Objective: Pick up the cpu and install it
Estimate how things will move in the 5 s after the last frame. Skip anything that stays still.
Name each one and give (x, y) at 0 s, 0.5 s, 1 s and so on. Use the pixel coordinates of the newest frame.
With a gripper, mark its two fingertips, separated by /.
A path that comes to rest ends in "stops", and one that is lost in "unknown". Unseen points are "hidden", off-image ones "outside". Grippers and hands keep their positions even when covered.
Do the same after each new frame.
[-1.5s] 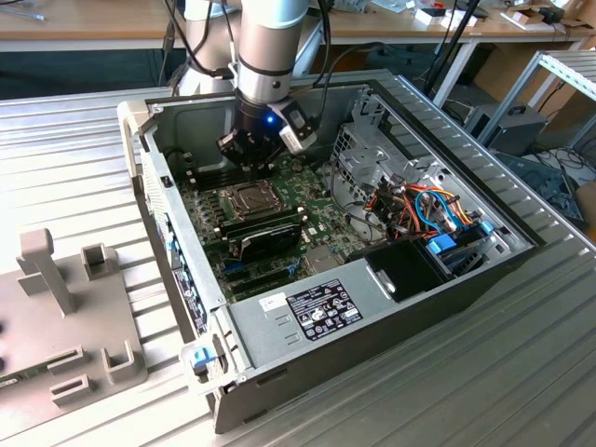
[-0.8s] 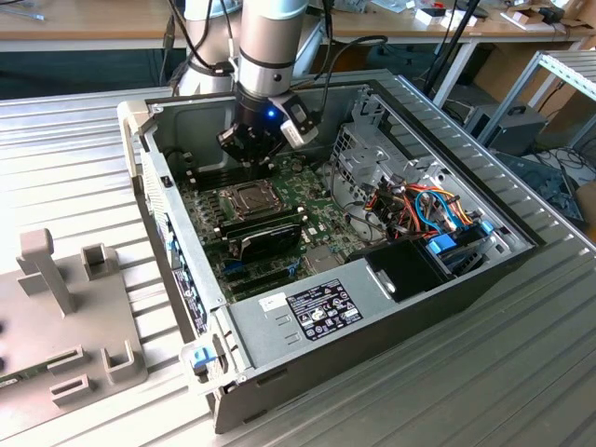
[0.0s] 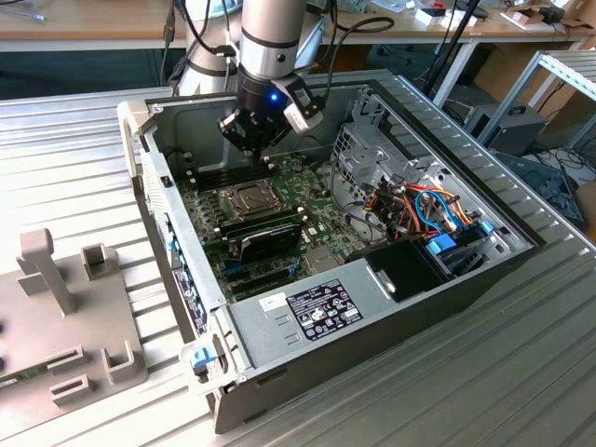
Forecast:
gripper: (255, 162)/(254, 162) (255, 158)/(255, 158) (256, 154)/(255, 154) (256, 154)/(255, 154) (256, 155)/(256, 155) (257, 157)/(257, 157) (259, 160)/(259, 160) (263, 167)/(263, 167) (263, 171)/(263, 171) (258, 174)/(258, 174) (257, 176)/(256, 176)

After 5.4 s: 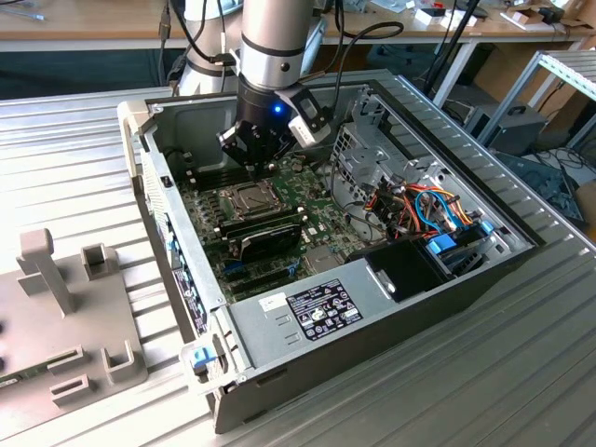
gripper: (257, 177)/(257, 177) (257, 177)/(257, 177) (258, 178)/(257, 178) (261, 183)/(260, 183) (263, 187)/(263, 187) (262, 190)/(262, 190) (258, 191)/(257, 192) (258, 193)/(258, 194) (256, 195)/(255, 195) stops

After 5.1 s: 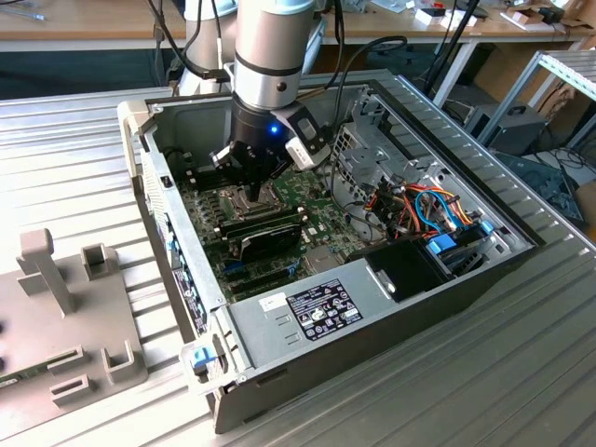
gripper: (254, 196)/(253, 196) (254, 196)/(253, 196) (253, 198)/(253, 198) (252, 201)/(252, 201) (251, 204)/(251, 204) (244, 209)/(244, 209) (242, 210)/(242, 210) (240, 213)/(239, 213) stops

